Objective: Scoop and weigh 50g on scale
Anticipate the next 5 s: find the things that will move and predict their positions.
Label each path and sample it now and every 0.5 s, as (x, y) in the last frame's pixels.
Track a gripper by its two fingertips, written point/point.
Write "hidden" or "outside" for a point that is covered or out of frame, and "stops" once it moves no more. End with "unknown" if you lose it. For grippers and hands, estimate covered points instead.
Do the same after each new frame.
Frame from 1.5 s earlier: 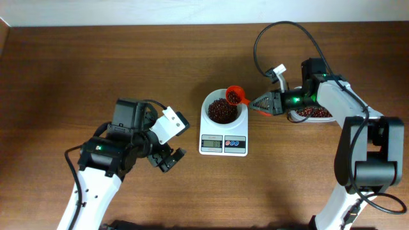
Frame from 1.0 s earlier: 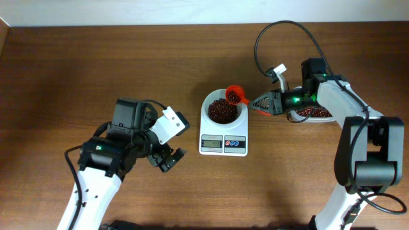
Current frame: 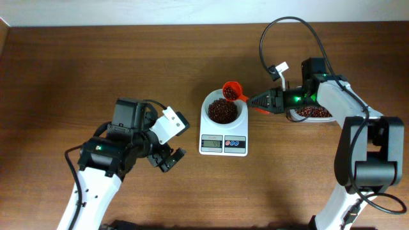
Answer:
orange measuring scoop: (243, 97) (244, 96) (245, 95) (254, 94) (295, 92) (314, 97) (329, 104) (328, 96) (322, 85) (313, 114) (302, 153)
robot's right gripper: (249, 103)/(249, 103) (249, 101)/(249, 101) (248, 100)/(248, 100) (253, 98)/(253, 98) (287, 95)/(287, 95) (350, 118)/(350, 118) (337, 113)/(337, 113) (337, 111)/(337, 111) (340, 100)/(340, 99) (330, 141)/(330, 141) (301, 158)/(303, 161)

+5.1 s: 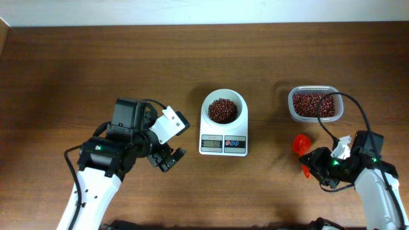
orange measuring scoop: (302, 153) (308, 158) (312, 162) stops
robot's left gripper: (164, 125)/(184, 152) (164, 125)/(184, 152) (164, 125)/(184, 152) (164, 125)/(184, 152) (164, 125)/(184, 152) (164, 125)/(184, 152) (164, 125)/(184, 152) (164, 125)/(184, 152) (164, 125)/(184, 152) (157, 128)/(181, 157) (98, 178)/(138, 195)
robot's right gripper: (302, 159)/(309, 166) (301, 160)/(316, 186) (317, 139)/(337, 164) (311, 138)/(337, 157) (296, 151)/(327, 151) (301, 137)/(332, 139) (298, 138)/(329, 140) (294, 139)/(327, 138) stops

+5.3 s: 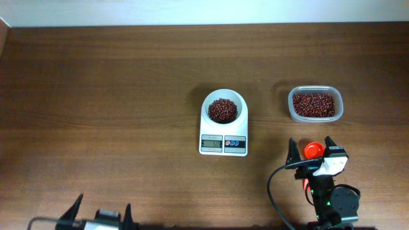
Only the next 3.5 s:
robot's left gripper: (84, 193)/(129, 202) (83, 169)/(132, 178) (118, 132)/(154, 141) (117, 138)/(152, 142) stops

